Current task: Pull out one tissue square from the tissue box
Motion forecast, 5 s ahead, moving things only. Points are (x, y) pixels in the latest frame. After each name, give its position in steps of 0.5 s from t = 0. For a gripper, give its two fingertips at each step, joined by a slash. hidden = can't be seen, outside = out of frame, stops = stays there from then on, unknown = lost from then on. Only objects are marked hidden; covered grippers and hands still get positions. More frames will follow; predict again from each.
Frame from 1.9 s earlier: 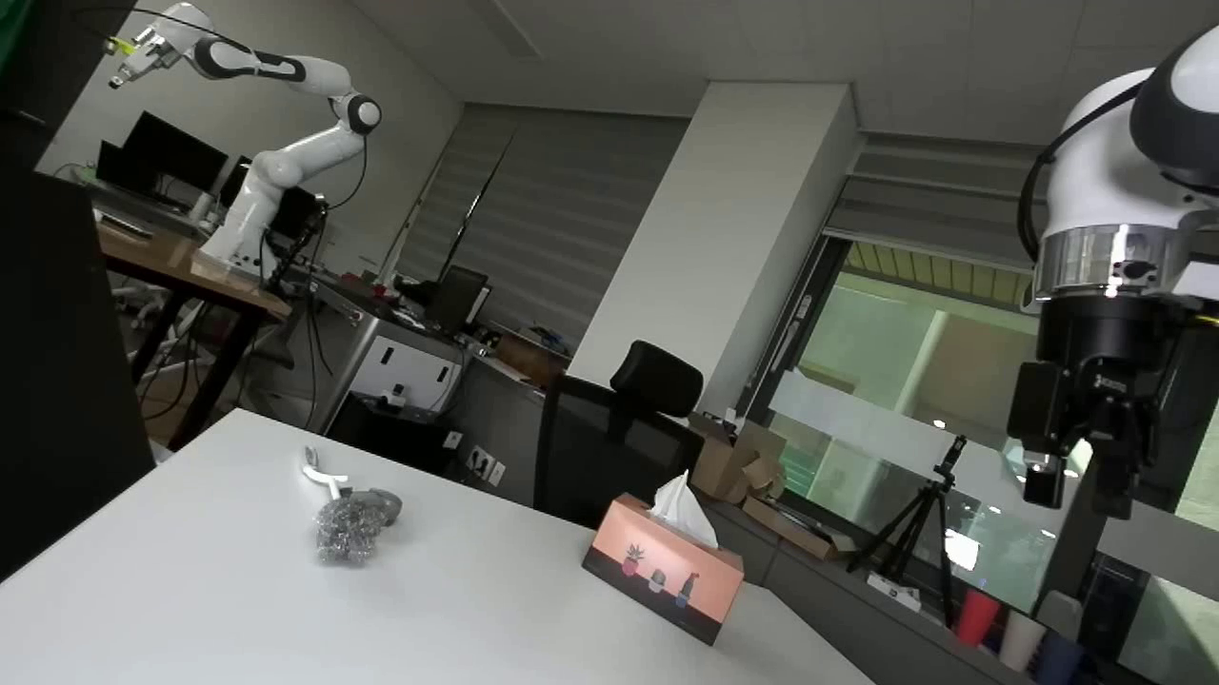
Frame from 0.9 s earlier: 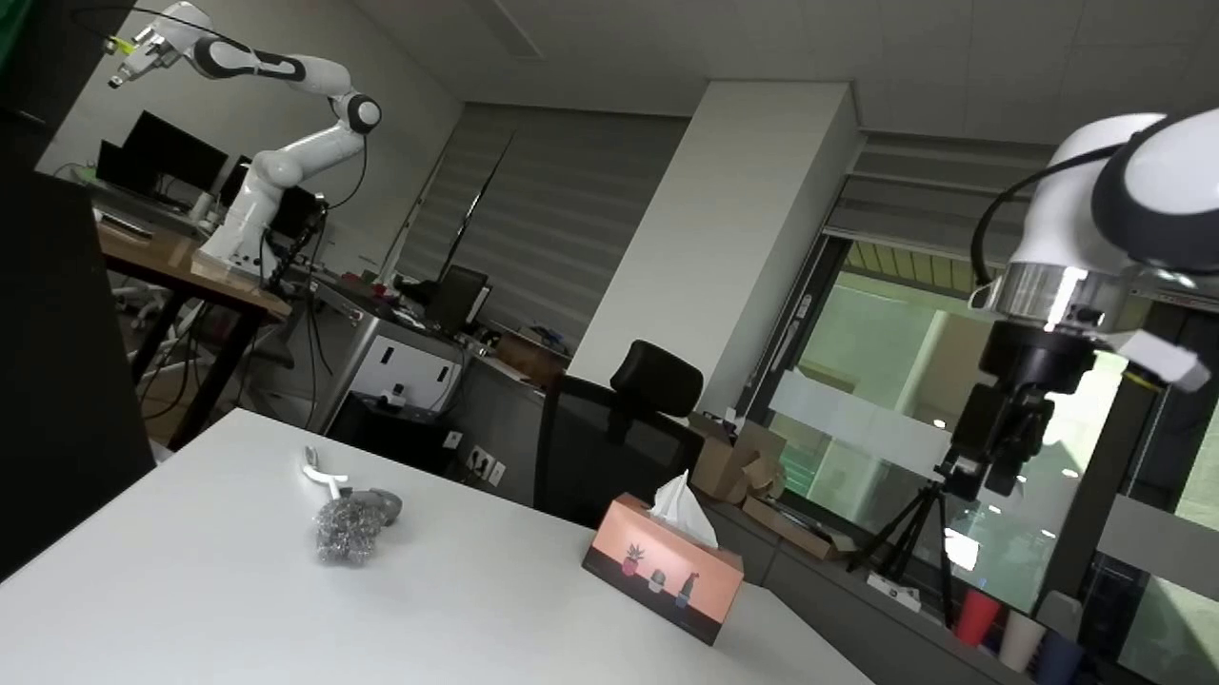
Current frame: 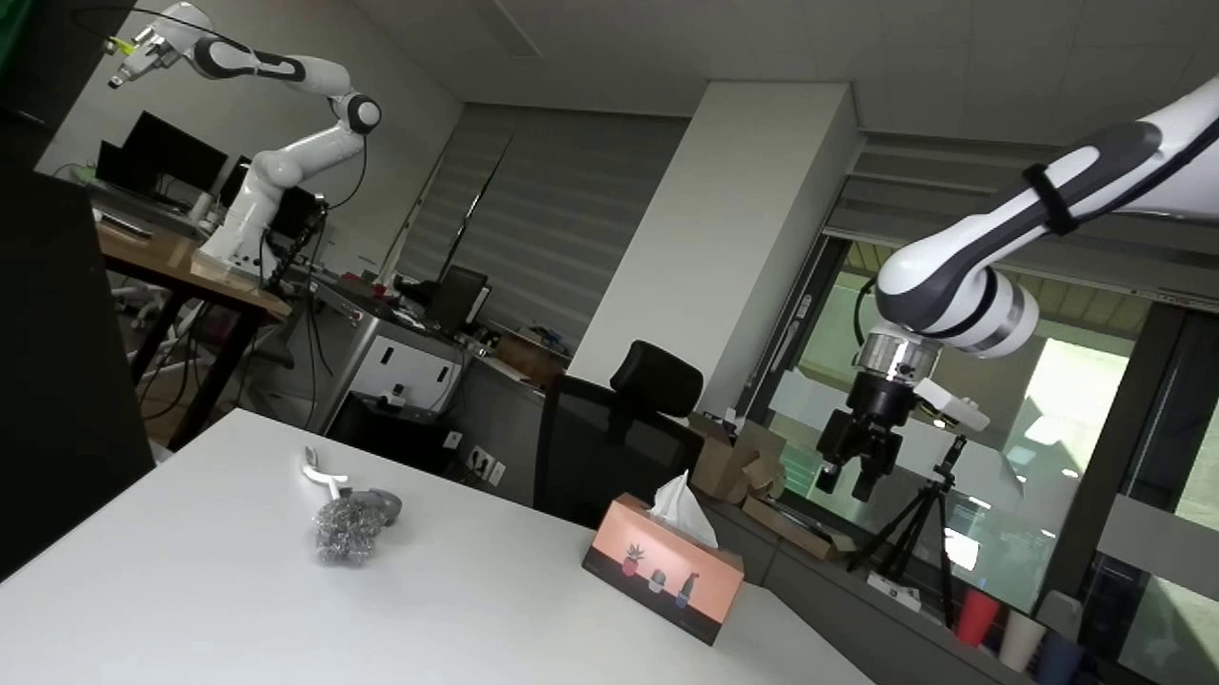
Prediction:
gripper: (858, 497)/(826, 491) (846, 494)/(814, 486) (845, 494)/(814, 486) (845, 494)/(813, 486) (845, 494)/(813, 486) (840, 492)/(810, 485) (806, 480)/(785, 476) (758, 480)/(747, 480) (721, 484)/(717, 488) (700, 486)/(696, 492) (700, 487)/(695, 494)

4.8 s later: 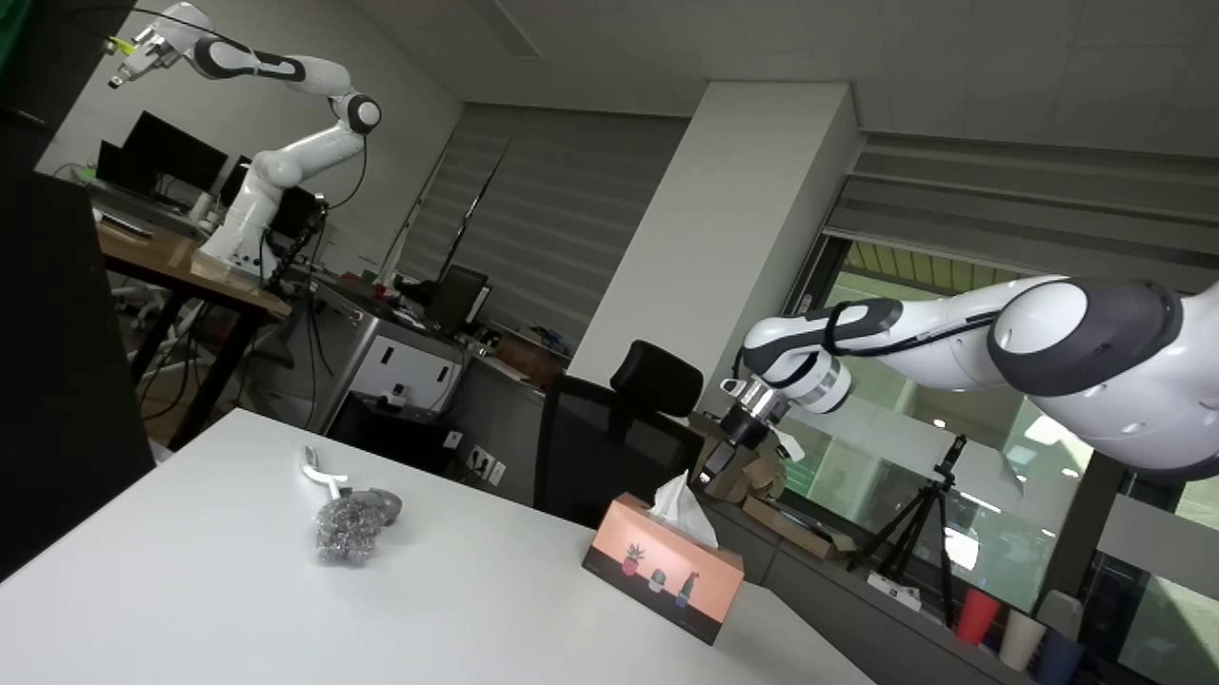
gripper: (700, 487)/(695, 494) (700, 487)/(695, 494) (699, 492)/(700, 501) (713, 494)/(720, 506) (696, 488)/(702, 504) (686, 482)/(690, 497) (679, 484)/(682, 501) (676, 494)/(682, 507) (692, 494)/(694, 499) (695, 495)/(695, 496) (702, 479)/(702, 479)

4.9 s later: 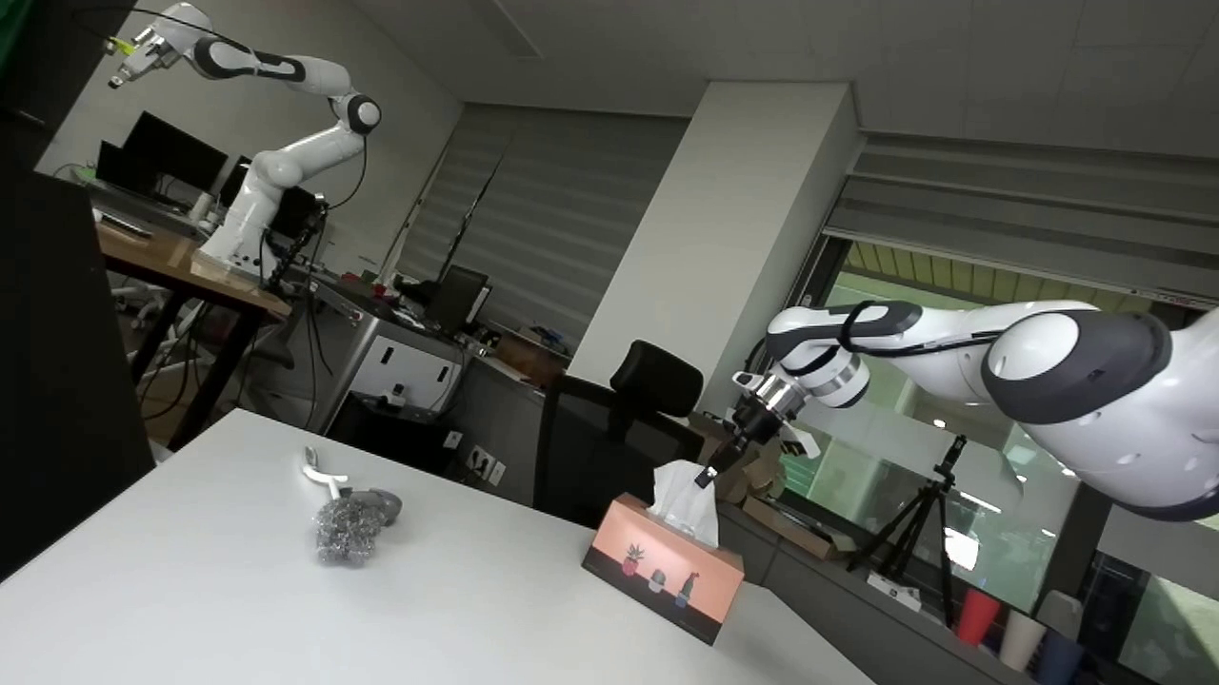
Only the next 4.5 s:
white tissue: (686, 500) (686, 463) (686, 426) (683, 396) (649, 464) (668, 519) (686, 573) (692, 619) (650, 631) (607, 643)
gripper: (700, 485)/(700, 485) (715, 431)/(715, 431) (718, 370)/(718, 370) (710, 342)/(710, 342) (675, 409)/(675, 409) (679, 469)/(680, 469) (721, 489)/(722, 488) (724, 536)/(725, 536) (647, 573)/(652, 572) (563, 532)/(589, 541)

